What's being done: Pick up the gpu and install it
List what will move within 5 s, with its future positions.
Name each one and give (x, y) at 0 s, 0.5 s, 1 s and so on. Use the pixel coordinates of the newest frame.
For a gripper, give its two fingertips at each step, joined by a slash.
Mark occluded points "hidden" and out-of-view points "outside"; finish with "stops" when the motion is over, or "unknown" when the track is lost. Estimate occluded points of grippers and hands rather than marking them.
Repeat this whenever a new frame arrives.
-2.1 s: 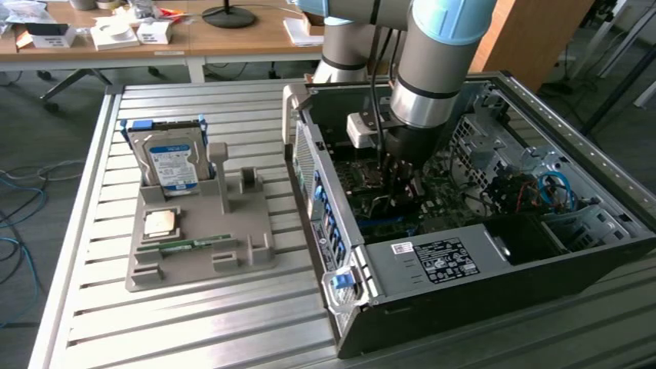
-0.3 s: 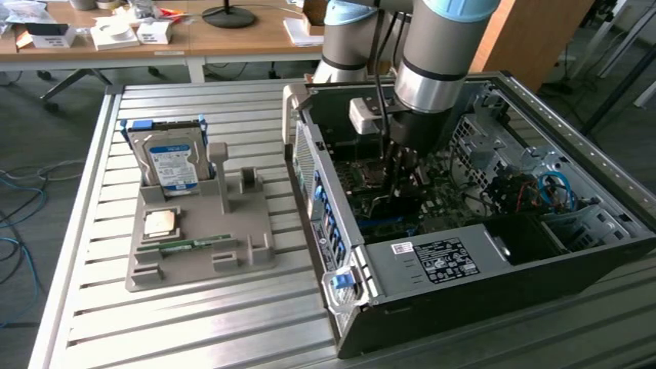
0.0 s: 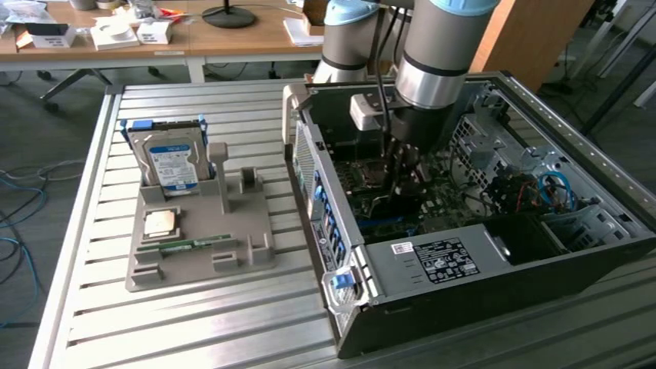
gripper: (390, 187)/(396, 198) (391, 183)/(397, 195) (392, 180)/(398, 192) (393, 177)/(400, 188) (395, 172)/(401, 184) (396, 168)/(403, 180) (397, 164)/(404, 176) (399, 161)/(405, 173) (399, 159)/(406, 170) stops

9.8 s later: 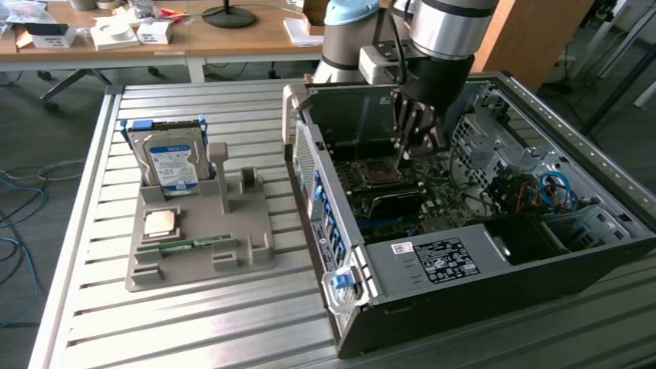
gripper: (403, 164)/(403, 165) (401, 169)/(401, 169) (400, 173)/(400, 173) (399, 175)/(399, 176) (398, 176)/(398, 176) (395, 178)/(395, 178) (394, 181)/(394, 182) (393, 183)/(393, 183) (390, 182)/(391, 182) stops

